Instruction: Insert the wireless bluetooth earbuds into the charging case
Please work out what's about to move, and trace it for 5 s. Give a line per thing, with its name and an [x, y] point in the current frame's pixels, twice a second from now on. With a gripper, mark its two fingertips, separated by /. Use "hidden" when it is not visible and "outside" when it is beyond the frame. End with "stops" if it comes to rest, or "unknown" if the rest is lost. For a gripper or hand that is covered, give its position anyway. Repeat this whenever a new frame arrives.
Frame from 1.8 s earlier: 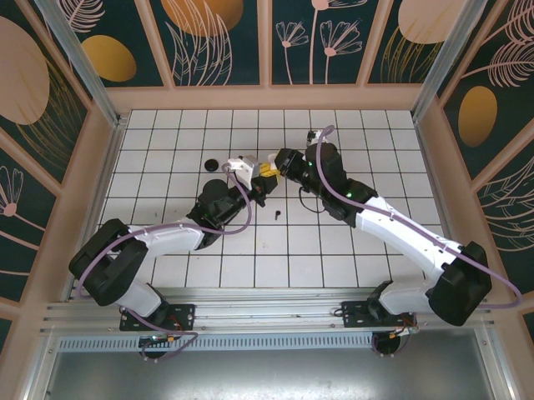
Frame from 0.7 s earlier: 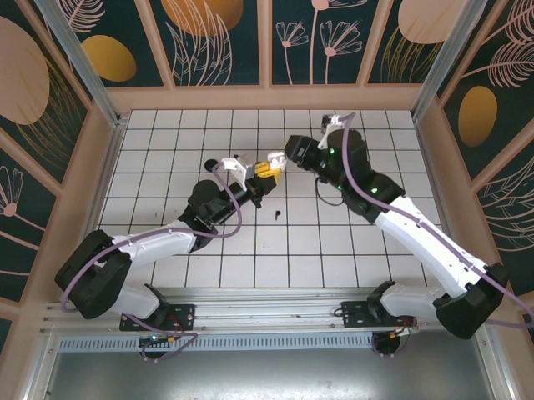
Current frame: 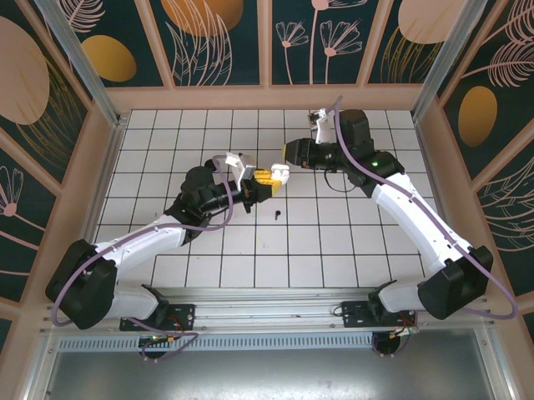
white charging case: [279, 174] [282, 175] [279, 175] [277, 173] [276, 174] [276, 171] [277, 167] [277, 163] [277, 162] [277, 161] [278, 157]
robot's left gripper: [277, 178]/[278, 181] [279, 179]/[280, 182] [277, 179]/[279, 181] [275, 174]/[276, 176] [275, 176]/[276, 178] [275, 173]/[276, 175] [274, 171]/[275, 172] [276, 170]/[276, 171] [276, 169]/[276, 170] [275, 165]/[277, 170] [272, 162]/[275, 169]
robot's right gripper: [283, 152]/[288, 153] [282, 159]/[285, 159] [279, 160]/[281, 161] [283, 162]/[285, 162] [275, 162]/[278, 161] [285, 165]/[293, 163] [280, 173]/[286, 172] [280, 169]/[281, 169] [281, 168]/[282, 168] stops

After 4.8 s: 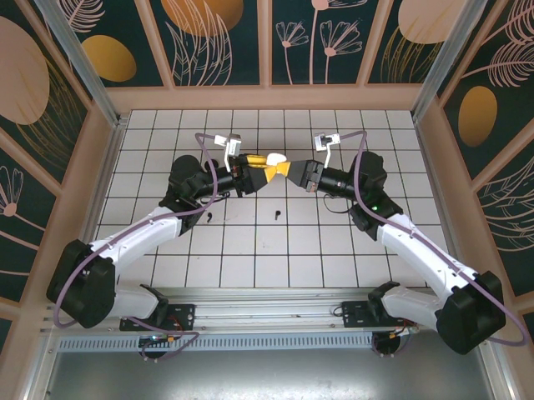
white charging case: [276, 161] [280, 152] [280, 151] [273, 156] [267, 159] [265, 159] [265, 159] [265, 159] hidden hidden hidden
round black charging case: [211, 165] [211, 165] hidden hidden hidden [211, 165] [211, 165] [211, 165] [211, 165] [219, 173] [233, 187]
robot's left gripper: [273, 163]/[276, 169] [272, 166]/[276, 174] [252, 164]/[262, 170] [228, 174]/[241, 178] [222, 172]/[234, 174] [221, 156]/[234, 157] [204, 145]/[218, 143] [203, 161]/[218, 157] [205, 165]/[217, 161] [207, 164]/[216, 162] [232, 182]/[241, 182]
robot's right gripper: [280, 166]/[281, 166] [284, 156]/[285, 157] [289, 147]/[290, 149] [273, 156]/[275, 157] [266, 160]/[270, 163] [267, 162]/[277, 167] [259, 156]/[270, 159] [255, 159]/[266, 162] [255, 161]/[266, 163] [260, 159]/[270, 162] [265, 163]/[275, 167]

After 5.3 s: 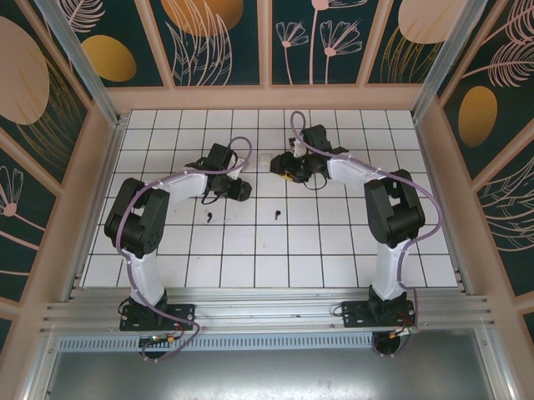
robot's left gripper: [237, 190]/[247, 193] [236, 192]/[248, 197] [216, 183]/[232, 184] [201, 198]/[215, 193] [198, 194]/[211, 188] [197, 194]/[211, 188] [200, 188]/[212, 183] [225, 164]/[237, 169] [233, 145]/[244, 153] [242, 140]/[251, 147] [248, 139]/[251, 141]
robot's right gripper: [271, 170]/[280, 175] [271, 174]/[281, 178] [261, 172]/[272, 170] [239, 199]/[249, 183] [238, 206]/[246, 189] [239, 203]/[244, 194] [237, 186]/[246, 182] [228, 137]/[238, 138] [239, 140]/[248, 143] [242, 138]/[250, 142] [244, 132]/[253, 138]

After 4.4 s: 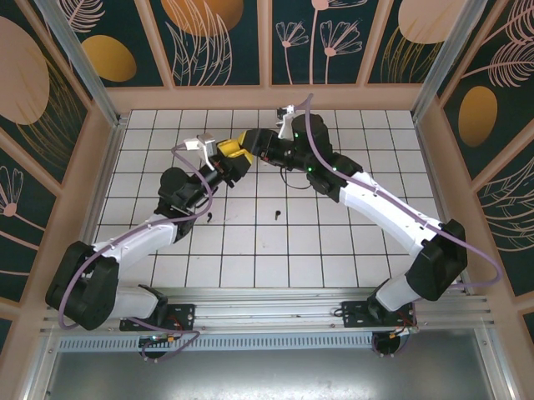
round black charging case: hidden hidden [244, 136] [244, 140] [244, 144] [244, 148] [244, 150] [241, 157] [240, 166] [239, 171] [237, 171]
robot's left gripper: [242, 142]/[251, 149] [247, 138]/[251, 141] [245, 140]/[247, 142] [243, 144]/[243, 146] [246, 151]/[246, 153] [246, 152]/[245, 154] [245, 153]/[245, 159] [232, 152]/[243, 163] [232, 171]/[241, 184] [234, 169]/[238, 181] [236, 169]/[239, 179]
robot's right gripper: [242, 139]/[251, 143] [244, 133]/[253, 138] [248, 130]/[263, 135] [263, 135]/[269, 133] [253, 141]/[256, 138] [249, 148]/[250, 145] [249, 150]/[249, 149] [249, 152]/[250, 149] [243, 165]/[244, 162] [245, 172]/[246, 169] [243, 169]/[243, 165]

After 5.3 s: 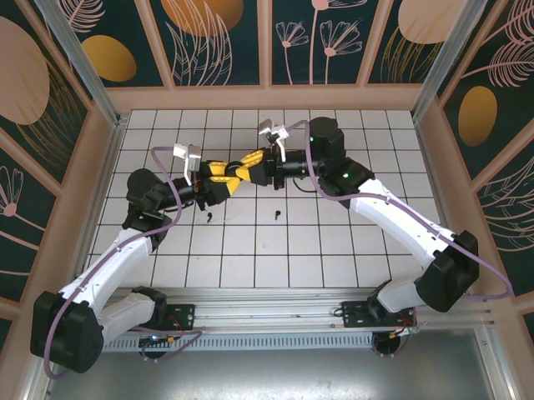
round black charging case: [234, 171] [233, 172] [232, 171] [229, 172] [221, 177] [211, 186] [204, 193] [202, 195] [201, 196] [199, 198] [203, 196]
robot's left gripper: [236, 170]/[239, 179] [236, 171]/[238, 179] [236, 174]/[237, 178] [234, 177]/[235, 181] [226, 182]/[228, 185] [213, 191]/[216, 194] [207, 199]/[209, 202] [203, 201]/[206, 205] stops
robot's right gripper: [239, 170]/[240, 167] [237, 172]/[238, 168] [238, 171]/[238, 168] [237, 164]/[241, 156] [239, 155]/[247, 150] [230, 190]/[236, 192] [205, 199]/[214, 201] [207, 211]/[215, 212] [206, 210]/[212, 211] [207, 214]/[212, 215] [209, 214]/[211, 214]

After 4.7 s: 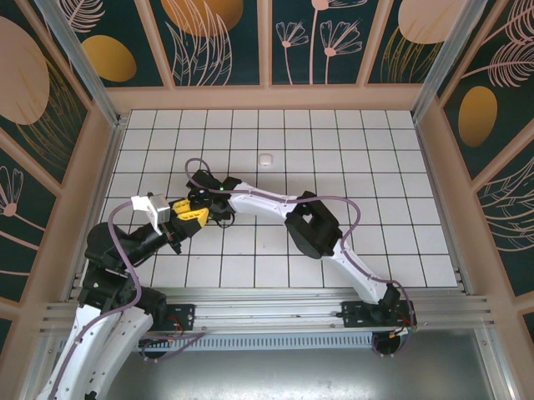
round black charging case: [199, 198] [206, 195] [215, 189] [228, 177] [238, 166] [237, 164] [237, 163] hidden [236, 162] stops
robot's left gripper: [202, 203]/[205, 207] [204, 203]/[206, 206] [217, 195]/[219, 198] [232, 180]/[234, 182] [241, 172]/[243, 174] stops
robot's right gripper: [206, 214]/[211, 215] [215, 210]/[216, 210] [251, 164]/[252, 164] [263, 144]/[264, 144] [248, 145]/[250, 145] [243, 148]/[245, 147] [236, 154]/[238, 153] stops

